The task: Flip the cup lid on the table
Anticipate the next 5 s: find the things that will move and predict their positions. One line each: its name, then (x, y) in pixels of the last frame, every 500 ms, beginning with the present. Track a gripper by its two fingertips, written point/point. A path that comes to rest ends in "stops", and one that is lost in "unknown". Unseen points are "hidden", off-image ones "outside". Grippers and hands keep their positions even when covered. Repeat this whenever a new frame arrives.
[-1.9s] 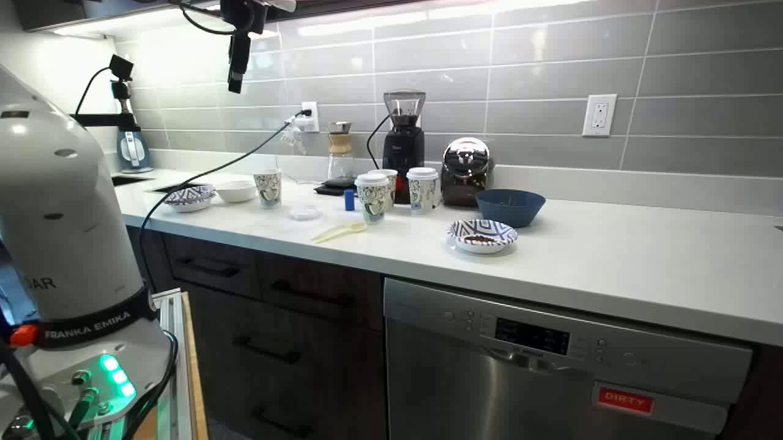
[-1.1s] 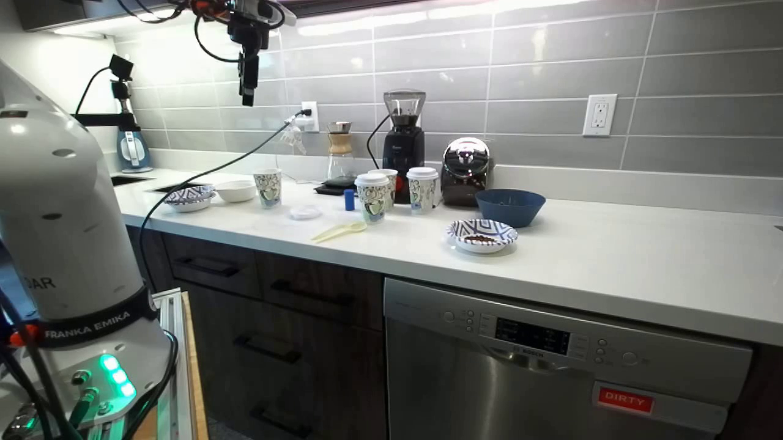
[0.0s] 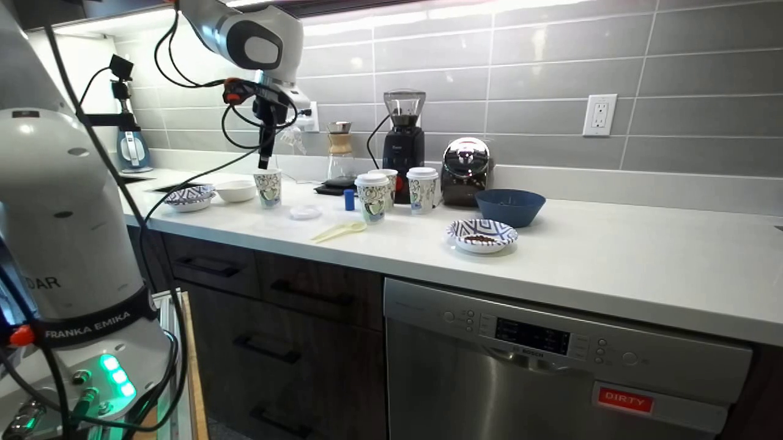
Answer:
gripper: (263, 168)/(263, 156) (273, 182)/(272, 169) (283, 186)/(282, 172) (298, 203)/(297, 189) (301, 212)/(300, 198) (302, 213)/(302, 199) stops

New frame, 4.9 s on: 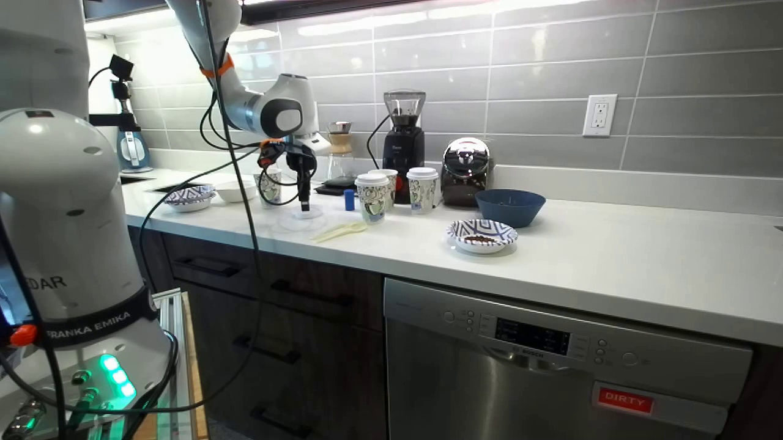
white plastic cup lid: (307, 211) (308, 211) (309, 209) (309, 206) (309, 201) (309, 196) (309, 191) (312, 189) (322, 195) stops
gripper: (306, 209)/(307, 195) (306, 211)/(307, 197) (308, 216)/(309, 203) (308, 217)/(310, 203) (311, 214)/(312, 208) (311, 203)/(312, 202) (304, 180)/(304, 179) (316, 183)/(316, 183) (326, 201)/(325, 194) (327, 206)/(325, 187) (320, 202)/(316, 181)

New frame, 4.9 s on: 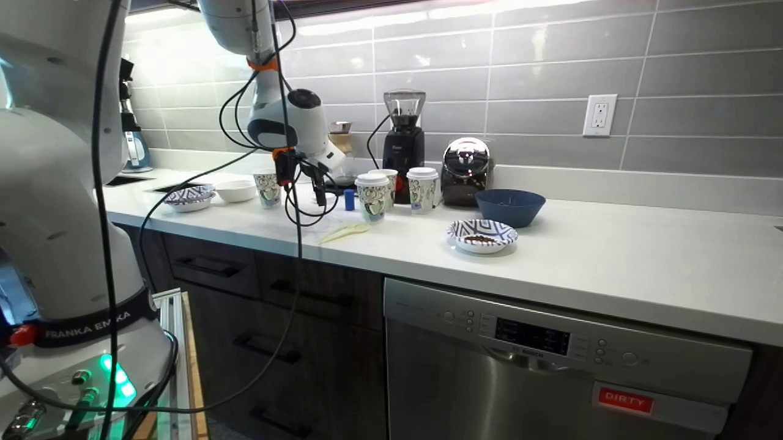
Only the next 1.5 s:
gripper: (321, 204)/(317, 183) (323, 180)/(313, 163) (332, 153)/(316, 143) (331, 146)/(312, 142)

